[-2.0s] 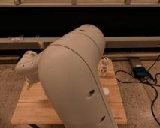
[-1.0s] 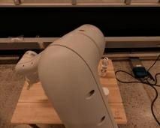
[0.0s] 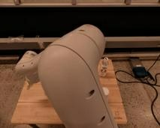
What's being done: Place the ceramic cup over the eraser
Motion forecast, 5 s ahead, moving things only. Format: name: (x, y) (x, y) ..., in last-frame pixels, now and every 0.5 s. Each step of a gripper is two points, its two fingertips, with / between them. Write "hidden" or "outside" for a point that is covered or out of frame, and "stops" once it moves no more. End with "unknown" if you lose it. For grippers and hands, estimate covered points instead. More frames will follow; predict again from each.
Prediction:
robot's right gripper: (29, 89)/(47, 81) (30, 89)/(48, 81) (47, 81)/(63, 77) (65, 78)/(82, 75) (78, 76)/(96, 76) (87, 83)/(106, 84) (87, 90)/(106, 93) (91, 89)/(111, 92) (95, 90)/(114, 94) (96, 92)/(114, 97) (96, 89)/(114, 94)

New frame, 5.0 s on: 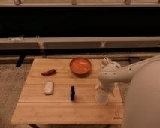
white ceramic cup: (102, 96) (102, 96) (100, 96) (96, 94) (88, 86) (83, 79) (74, 78) (73, 80) (72, 84) (71, 86) (72, 90)
robot's right gripper: (96, 89)/(114, 94) (97, 90)/(109, 93) (102, 91)/(104, 92) (98, 89)/(99, 89) (88, 81)/(89, 81) (82, 72)/(83, 72) (73, 73)/(74, 73) (72, 75)/(73, 75) (70, 78)/(71, 78) (70, 80)/(71, 80) (70, 84)/(72, 83)

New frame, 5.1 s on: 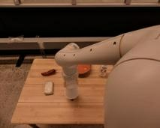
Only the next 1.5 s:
white ceramic cup: (72, 91) (72, 93) (72, 93) (73, 94)
robot's right gripper: (71, 84)/(72, 84) (67, 88)/(75, 86) (63, 90)/(80, 86) (63, 90)/(80, 85)

